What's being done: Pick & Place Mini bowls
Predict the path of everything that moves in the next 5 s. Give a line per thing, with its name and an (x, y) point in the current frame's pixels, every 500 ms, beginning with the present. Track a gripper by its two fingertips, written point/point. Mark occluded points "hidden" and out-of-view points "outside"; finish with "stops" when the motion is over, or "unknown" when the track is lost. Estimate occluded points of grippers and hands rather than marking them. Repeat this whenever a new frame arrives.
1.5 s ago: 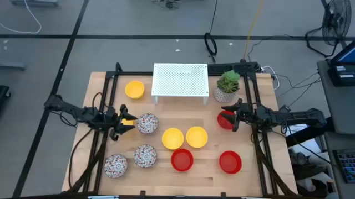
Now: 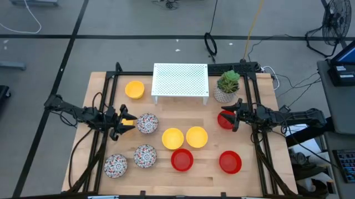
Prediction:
robot's left gripper: (137, 119)/(135, 127) (137, 119)/(135, 127) (137, 119)/(135, 127) (137, 119)/(135, 127) (137, 119)/(135, 127) (137, 119)/(135, 127) (137, 119)/(135, 127) (137, 119)/(135, 127) (136, 117)/(133, 125) (133, 101)/(134, 108) (135, 94)/(140, 100)

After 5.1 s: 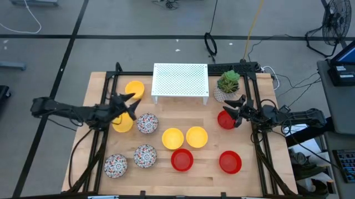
yellow mini bowl: (135, 90) (135, 89) (135, 89) (139, 82) (143, 73) (148, 64) (161, 66) stops
robot's left gripper: (137, 94)/(141, 99) (133, 94)/(139, 99) (135, 92)/(141, 96) (138, 94)/(142, 98) (142, 89)/(142, 89) (156, 74)/(156, 74) (166, 77)/(166, 77) (165, 77)/(165, 77) (168, 72)/(170, 76) (161, 95)/(163, 99) (129, 129)/(131, 132)

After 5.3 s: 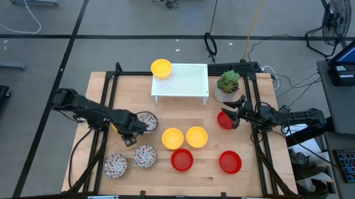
yellow mini bowl: (123, 122) (123, 118) hidden hidden (124, 116) (125, 115) (130, 106) (145, 82) (160, 65) stops
robot's left gripper: (121, 132)/(124, 136) (123, 131)/(125, 135) (128, 122)/(130, 126) (126, 122)/(128, 126) (121, 122)/(123, 125) (124, 124)/(124, 124) (132, 116)/(132, 116) (146, 92)/(146, 93) (168, 73)/(168, 73) (166, 72)/(166, 73) (164, 74)/(165, 74)

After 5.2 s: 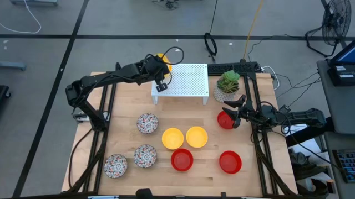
floral patterned bowl: (148, 123) (148, 123) (148, 123) hidden hidden (146, 120) (147, 120) (159, 114) (171, 97) (176, 85) (179, 85)
robot's left gripper: (163, 72)/(164, 73) (166, 69)/(169, 74) (171, 90)/(172, 96) (150, 118)/(152, 124) (148, 126)/(150, 134) (147, 127)/(150, 132) (150, 129)/(150, 130) (163, 127)/(163, 127) (176, 104)/(176, 105) (177, 92)/(178, 93) (180, 94)/(180, 95)

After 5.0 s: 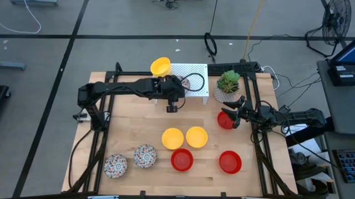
red mini bowl: (227, 119) (227, 119) (227, 119) (227, 119) (227, 119) (227, 119) (227, 119) (227, 120) (214, 121) (204, 100) (202, 73)
robot's left gripper: (180, 94)/(180, 95) (179, 89)/(179, 92) (179, 92)/(180, 99) (170, 103)/(172, 111) (166, 105)/(167, 113) (166, 105)/(168, 112) (168, 105)/(170, 113) (168, 105)/(170, 113) (167, 106)/(169, 114) (167, 106)/(168, 114) (162, 109)/(163, 117)
robot's right gripper: (222, 109)/(223, 104) (222, 109)/(223, 104) (223, 113)/(223, 107) (217, 111)/(218, 106) (211, 126)/(213, 121) (220, 131)/(223, 126) (220, 131)/(222, 125) (221, 130)/(221, 129) (210, 132)/(210, 132) (204, 109)/(204, 109) (199, 76)/(199, 76)

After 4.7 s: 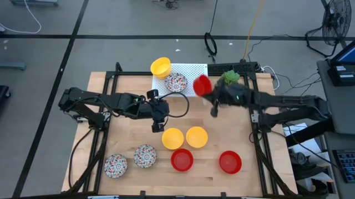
red mini bowl: (203, 86) (201, 64) (200, 66) stops
yellow mini bowl: (172, 139) (172, 139) (172, 139) (172, 139) (172, 139) (173, 139) (173, 139) (173, 139) (176, 143) (174, 120) (168, 78)
red mini bowl: (182, 160) (182, 160) (182, 160) (182, 160) (182, 160) (182, 160) (182, 160) (182, 160) (185, 166) stops
robot's left gripper: (167, 107)/(168, 114) (159, 110)/(161, 117) (158, 111)/(160, 119) (158, 111)/(160, 119) (158, 114)/(159, 122) (159, 123)/(161, 130) (166, 127)/(169, 134) (165, 128)/(169, 133) (171, 137)/(171, 137) (170, 109)/(170, 110) (160, 65)/(160, 66)
robot's right gripper: (201, 93)/(201, 93) (195, 70)/(195, 70) (194, 72)/(194, 72) (194, 73)/(195, 71) (195, 77)/(196, 73) (197, 107)/(197, 103) (204, 133)/(203, 129) (205, 137)/(203, 133) stops

